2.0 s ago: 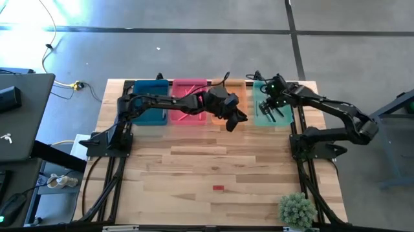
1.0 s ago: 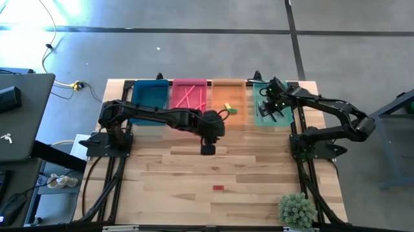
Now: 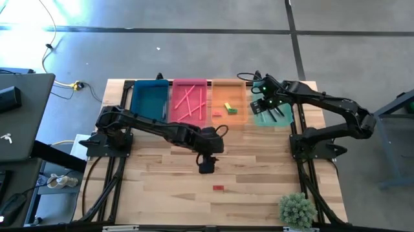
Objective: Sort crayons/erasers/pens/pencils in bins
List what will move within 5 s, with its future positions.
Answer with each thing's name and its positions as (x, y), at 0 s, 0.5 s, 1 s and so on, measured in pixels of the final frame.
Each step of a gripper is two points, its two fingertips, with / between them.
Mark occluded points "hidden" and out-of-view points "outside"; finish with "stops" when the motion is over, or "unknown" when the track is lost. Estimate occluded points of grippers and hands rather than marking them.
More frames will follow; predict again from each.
robot's left gripper: (218, 151)/(218, 160) (215, 163)/(216, 172) (213, 167)/(214, 176) (217, 163)/(218, 172) (215, 176)/(216, 185) (217, 183)/(218, 192) (216, 182)/(217, 189) (215, 183)/(215, 185) (220, 179)/(220, 182) (231, 141)/(232, 143) (226, 102)/(227, 104)

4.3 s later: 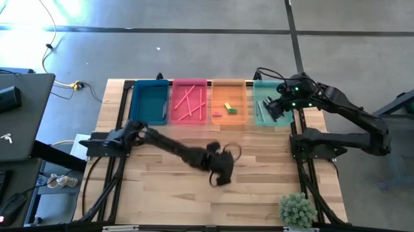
red eraser: hidden hidden (226, 95) (226, 97) hidden (217, 107) stops
robot's left gripper: (227, 161)/(228, 164) (229, 112)/(230, 114) (223, 95)/(224, 97) (224, 97)/(225, 99) (223, 96)/(226, 101) (224, 86)/(228, 93) (218, 87)/(220, 94) (205, 103)/(206, 107) (182, 112)/(182, 113) (167, 113)/(167, 113) (161, 114)/(161, 114)
robot's right gripper: (266, 107)/(269, 105) (265, 109)/(268, 106) (266, 103)/(270, 101) (262, 103)/(267, 101) (261, 102)/(266, 100) (260, 101)/(264, 99) (257, 99)/(261, 96) (256, 97)/(260, 94) (250, 90)/(254, 86) (253, 86)/(257, 82) (255, 80)/(260, 77)

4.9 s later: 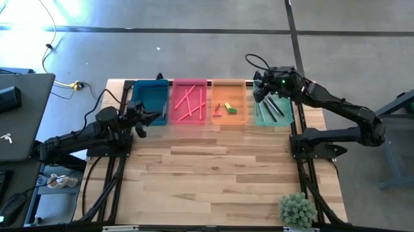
robot's right gripper: (255, 82)/(259, 78) (257, 76)/(262, 73) (268, 74)/(273, 71) (273, 92)/(277, 88) (262, 110)/(263, 109) (259, 126)/(259, 125) (260, 132)/(260, 132) stops

